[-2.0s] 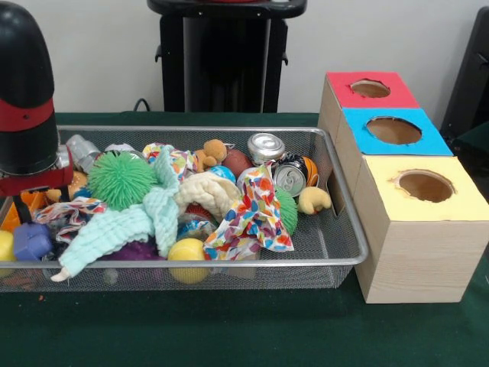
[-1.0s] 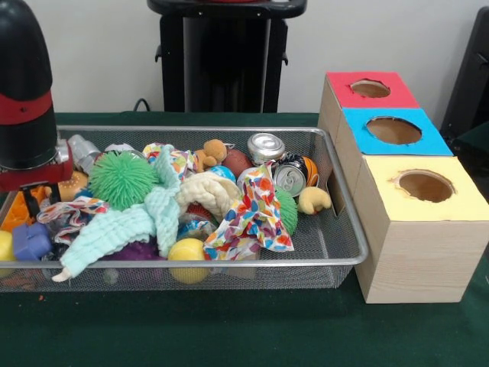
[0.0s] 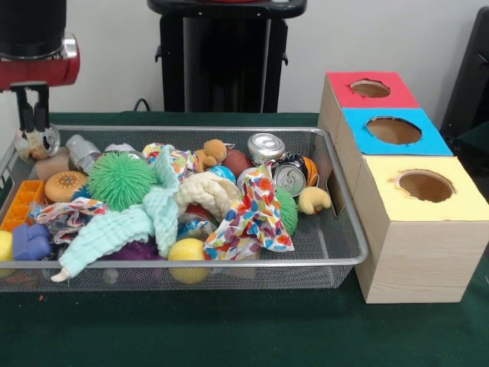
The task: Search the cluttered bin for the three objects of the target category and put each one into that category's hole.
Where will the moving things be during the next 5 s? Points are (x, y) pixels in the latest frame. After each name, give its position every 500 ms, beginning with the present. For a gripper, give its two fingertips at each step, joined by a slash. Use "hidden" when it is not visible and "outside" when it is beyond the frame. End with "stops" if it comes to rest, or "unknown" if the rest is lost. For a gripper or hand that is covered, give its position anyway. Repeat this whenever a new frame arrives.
gripper: (30, 133)/(30, 133) (63, 124)/(62, 124) (83, 149)/(46, 155) (60, 171)/(24, 177) (59, 199)/(25, 206) (79, 225)/(47, 233) (79, 231)/(48, 240) (78, 228)/(46, 237) (43, 196)/(7, 205) (10, 177)/outside (8, 173)/outside

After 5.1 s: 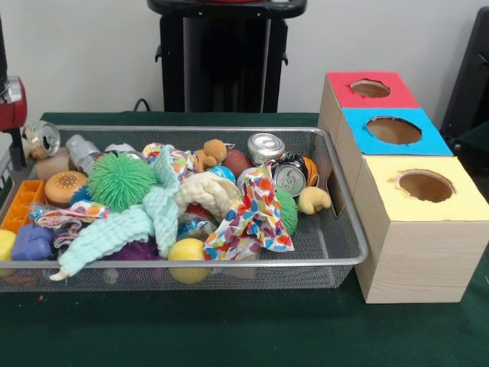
crushed clear plastic bottle: (47, 216) (47, 216) (72, 221) (78, 228) (75, 229) (57, 223) (51, 219) stops
blue toy block: (33, 244) (33, 244) (37, 246) (41, 250) (38, 250) (18, 236) (36, 242) (41, 245) stops
green spiky ball: (121, 182) (121, 182) (123, 186) (118, 189) (116, 190) (114, 189) (112, 189) (112, 190) (112, 190) (114, 191) (122, 197)
gripper: (7, 172)/outside (20, 175)/outside (77, 219)/(47, 229) (99, 242)/(71, 253) (94, 242)/(66, 254) (77, 232)/(46, 243) (35, 204)/outside (25, 188)/outside (32, 165)/outside (58, 174)/(28, 183) (105, 213)/(78, 225)

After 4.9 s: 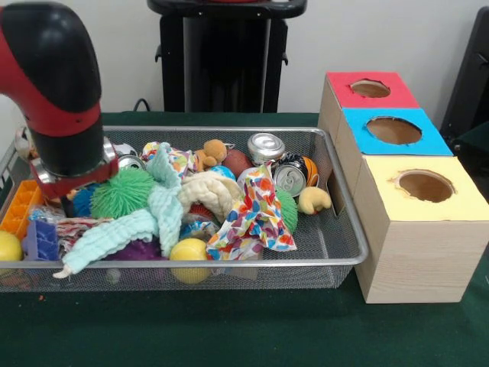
green spiky ball: (123, 196) (116, 198) (113, 195) stops
gripper: (99, 206)/(72, 218) (94, 219)/(67, 230) (69, 217)/(40, 227) (31, 200)/outside (11, 194)/outside (22, 201)/outside (44, 211)/(15, 220) (57, 219)/(28, 228) (57, 221)/(29, 231) (47, 224)/(34, 228) (47, 224)/(34, 229)

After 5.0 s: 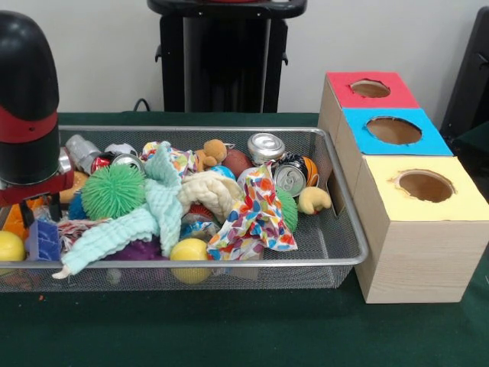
crushed clear plastic bottle: (49, 220) (50, 203) (22, 159) hidden (21, 119) (86, 119) (138, 107) (178, 89) (235, 76) (293, 56) (332, 47)
gripper: (47, 224)/(34, 229) (44, 204)/(31, 208) (21, 145)/(11, 147) outside outside (84, 92)/(77, 93) (149, 80)/(142, 81) (179, 66)/(173, 68) (238, 56)/(232, 57) (301, 34)/(297, 35) (336, 25)/(333, 25)

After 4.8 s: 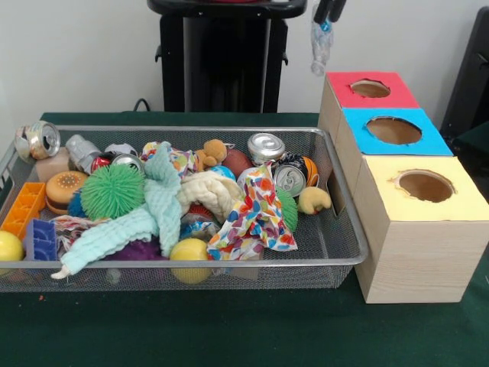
crushed clear plastic bottle: (322, 40) (347, 58) (365, 80) (366, 86) (364, 93) (362, 97) stops
gripper: (320, 24)/(317, 25) (351, 38)/(348, 39) (374, 71)/(371, 71) (385, 74)/(384, 75) (381, 84)/(381, 84) (386, 91)/(386, 91) (405, 100)/(405, 100) (420, 88)/(420, 88) (405, 39)/(405, 39) (354, 19)/(354, 19) (334, 32)/(334, 32)

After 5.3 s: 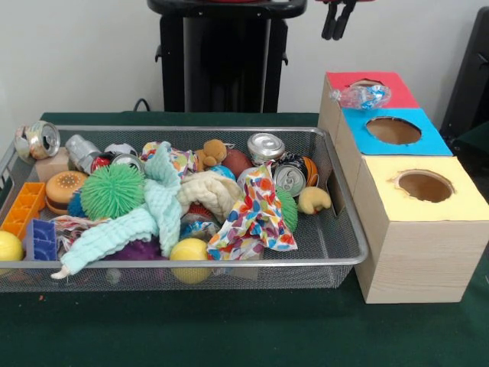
crushed clear plastic bottle: (362, 97) (362, 97) (362, 97) (362, 97) (362, 97) (362, 97) (362, 97) (362, 97) (380, 96) (393, 98) (394, 101)
gripper: (331, 38)/(331, 38) (323, 46)/(323, 46) (316, 65)/(316, 65) (325, 75)/(325, 75) (345, 80)/(345, 80) (343, 77)/(343, 77) (336, 71)/(336, 71) (344, 75)/(344, 75) (346, 88)/(346, 88) (345, 101)/(345, 101) (345, 101)/(345, 101)

